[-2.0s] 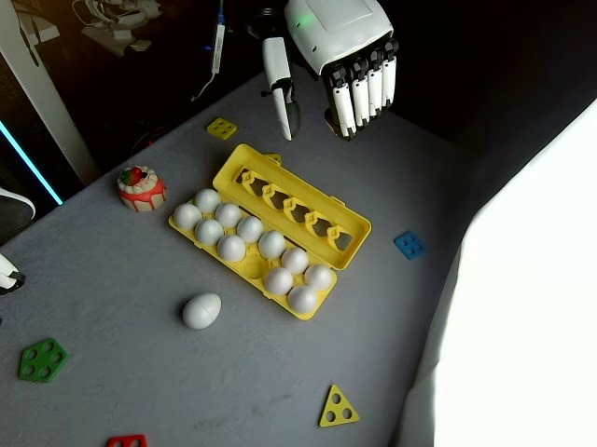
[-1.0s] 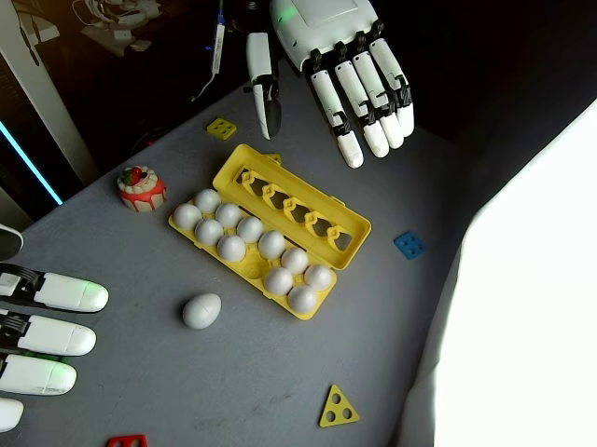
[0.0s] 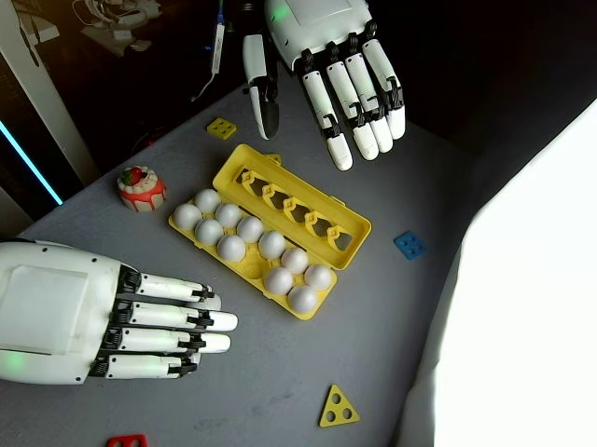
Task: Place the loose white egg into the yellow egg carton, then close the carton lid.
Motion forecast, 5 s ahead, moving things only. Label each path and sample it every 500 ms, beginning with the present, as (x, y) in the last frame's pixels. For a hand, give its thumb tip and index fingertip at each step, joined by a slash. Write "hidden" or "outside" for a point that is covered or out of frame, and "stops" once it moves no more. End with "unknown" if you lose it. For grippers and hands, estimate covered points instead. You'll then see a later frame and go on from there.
white egg: (201, 311) (201, 311) (201, 311) (201, 311) (201, 311) (201, 311) (202, 311) (203, 310) (205, 305) (222, 281) (244, 249)
left robot hand: (132, 287)/(214, 295) (179, 290)/(255, 309) (196, 290)/(266, 320) (195, 292)/(251, 315) (197, 293)/(251, 316) (193, 298)/(249, 324) (190, 298)/(245, 325) (189, 295)/(243, 319) (192, 292)/(241, 313) (204, 266)/(257, 286) (219, 236)/(277, 253)
right robot hand: (267, 138)/(345, 169) (263, 139)/(342, 172) (262, 140)/(340, 173) (262, 140)/(337, 175) (262, 140)/(338, 175) (262, 140)/(339, 174) (262, 141)/(337, 176) (263, 142)/(334, 178) (269, 144)/(347, 176) (271, 149)/(347, 181) (248, 157)/(312, 196)

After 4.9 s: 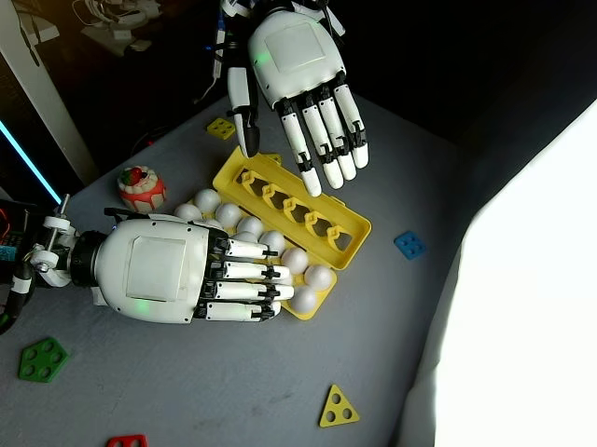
white egg: (243, 249) (251, 249) (257, 243) (260, 240) (259, 245) (257, 253) (255, 261) stops
left robot hand: (216, 236)/(276, 253) (228, 237)/(281, 254) (237, 231)/(287, 248) (244, 228)/(290, 245) (243, 234)/(295, 257) (236, 246)/(305, 279) (229, 259)/(314, 301) (185, 292)/(282, 309) (119, 282)/(218, 322) (69, 283)/(163, 344) (61, 275)/(153, 336)
right robot hand: (250, 156)/(315, 195) (240, 159)/(301, 200) (244, 158)/(309, 197) (243, 158)/(311, 198) (241, 160)/(310, 201) (247, 162)/(317, 200) (252, 163)/(324, 200) (267, 168)/(341, 201) (291, 175)/(355, 200) (318, 177)/(361, 195) (320, 180)/(351, 194)

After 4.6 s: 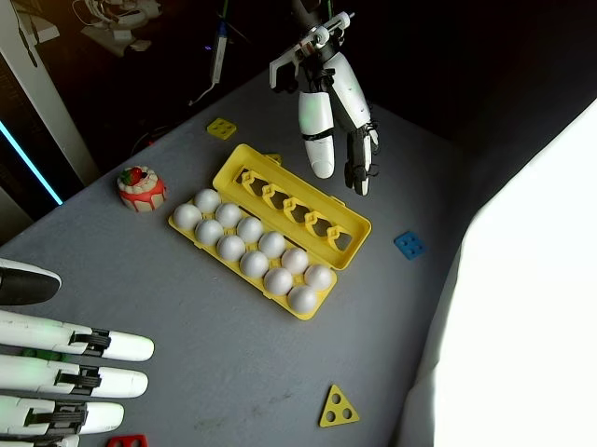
yellow egg carton: (270, 232) (270, 232) (270, 232) (270, 232) (264, 238) (259, 245) (254, 251) (251, 256) stops
left robot hand: (60, 284)/(152, 348) (61, 272)/(154, 333) (63, 260)/(155, 319) (64, 249)/(157, 304) (65, 249)/(157, 302) (65, 249)/(158, 300) (65, 249)/(159, 299) (66, 246)/(160, 297) (66, 241)/(159, 296) (65, 242)/(145, 299) (66, 236)/(101, 297)
right robot hand: (324, 177)/(362, 194) (320, 180)/(349, 195) (316, 184)/(336, 196) (312, 187)/(323, 197) (280, 187)/(300, 204) (249, 187)/(277, 211) (217, 186)/(255, 218) (181, 199)/(224, 227) (174, 202)/(225, 231) (219, 187)/(279, 220) (241, 179)/(288, 196)

